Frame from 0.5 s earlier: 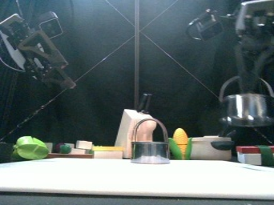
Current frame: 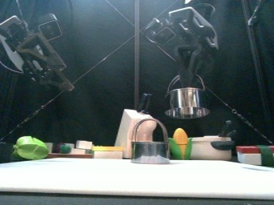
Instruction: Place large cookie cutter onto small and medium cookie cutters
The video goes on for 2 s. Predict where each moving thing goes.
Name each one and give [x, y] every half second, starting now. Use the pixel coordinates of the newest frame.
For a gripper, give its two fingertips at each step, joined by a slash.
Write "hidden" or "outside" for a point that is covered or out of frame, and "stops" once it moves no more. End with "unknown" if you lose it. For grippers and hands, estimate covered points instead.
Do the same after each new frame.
large metal cookie cutter: [187, 99] [161, 101] [153, 110] [151, 120] [150, 126]
right gripper: [184, 89]/[188, 89] [158, 91]/[162, 91] [151, 101]/[155, 101] [149, 111]/[153, 111] [148, 117]/[152, 117]

